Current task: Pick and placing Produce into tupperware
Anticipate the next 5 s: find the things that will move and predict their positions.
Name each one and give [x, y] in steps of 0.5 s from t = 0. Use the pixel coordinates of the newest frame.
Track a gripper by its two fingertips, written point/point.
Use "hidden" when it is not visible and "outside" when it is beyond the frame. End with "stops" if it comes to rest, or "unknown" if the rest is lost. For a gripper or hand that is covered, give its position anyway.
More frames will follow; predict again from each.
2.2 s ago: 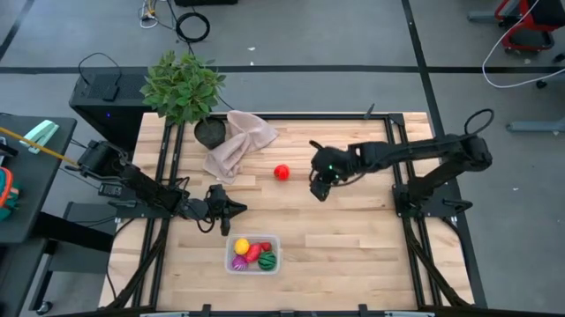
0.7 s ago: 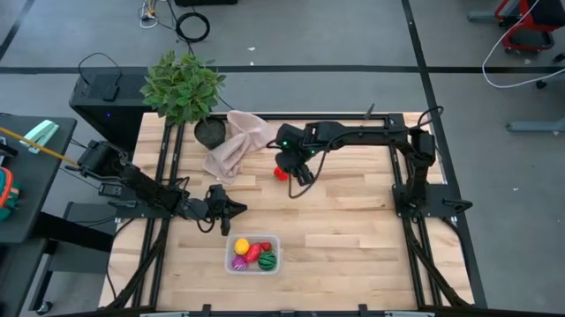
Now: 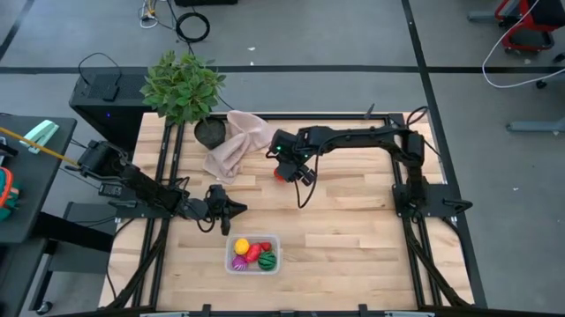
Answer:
red toy tomato: [282, 173] [282, 173] hidden hidden hidden hidden hidden hidden hidden [291, 205] [297, 226]
robot's right gripper: [289, 175]/[280, 167] [287, 177]/[274, 163] [289, 182]/[276, 169] [291, 181]/[279, 168] [294, 178]/[282, 166] [292, 179]/[282, 168] [293, 176]/[283, 165] [280, 167]/[272, 155] [285, 182]/[277, 169] [294, 208]/[286, 194] [303, 236]/[299, 219]

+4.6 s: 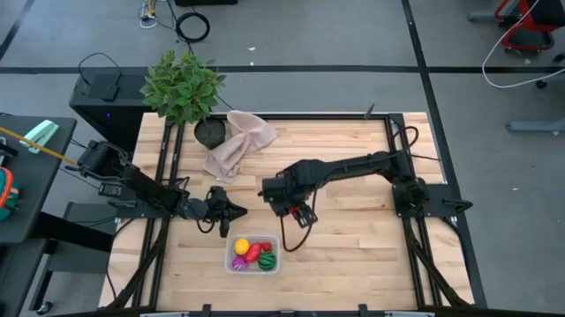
red toy tomato: [291, 205] [298, 232] [308, 263] [273, 260] [258, 254] [243, 248] [240, 247] [245, 250] [249, 258] stops
robot's right gripper: [296, 213]/[289, 198] [305, 241]/[301, 224] [310, 272]/[306, 254] [275, 267]/[275, 248] [238, 259]/[241, 240] [228, 252]/[233, 233] [241, 259]/[246, 241] [243, 258]/[248, 240] [245, 260]/[250, 238] [244, 256]/[250, 235] [268, 232]/[269, 227]

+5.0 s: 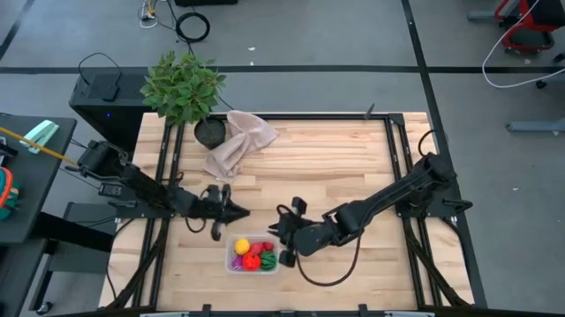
robot's left gripper: [250, 213]/[249, 215] [210, 167]/[210, 167] [164, 155]/[164, 155] [208, 199]/[208, 199] [213, 204]/[213, 204] [218, 183]/[218, 184] [205, 153]/[205, 153] [158, 133]/[158, 133] [142, 132]/[142, 133] [212, 184]/[212, 184] [219, 193]/[219, 193]
robot's right gripper: [268, 232]/[269, 227] [274, 220]/[275, 219] [274, 215]/[274, 215] [273, 212]/[273, 212] [273, 210]/[273, 210] [273, 208]/[273, 207] stops

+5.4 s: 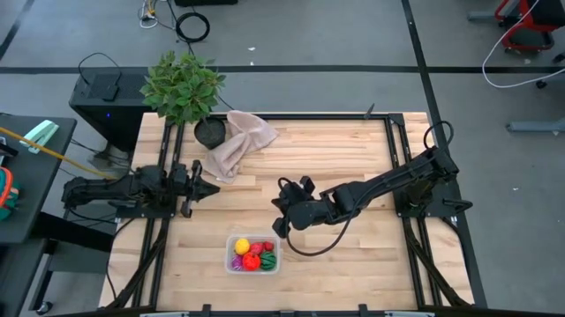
robot's right gripper: [273, 201]/[273, 201] [311, 166]/[311, 166] [377, 145]/[377, 145] [392, 167]/[392, 167] [369, 184]/[369, 184] [361, 176]/[361, 176] [357, 179]/[357, 179] [352, 181]/[352, 181] stops

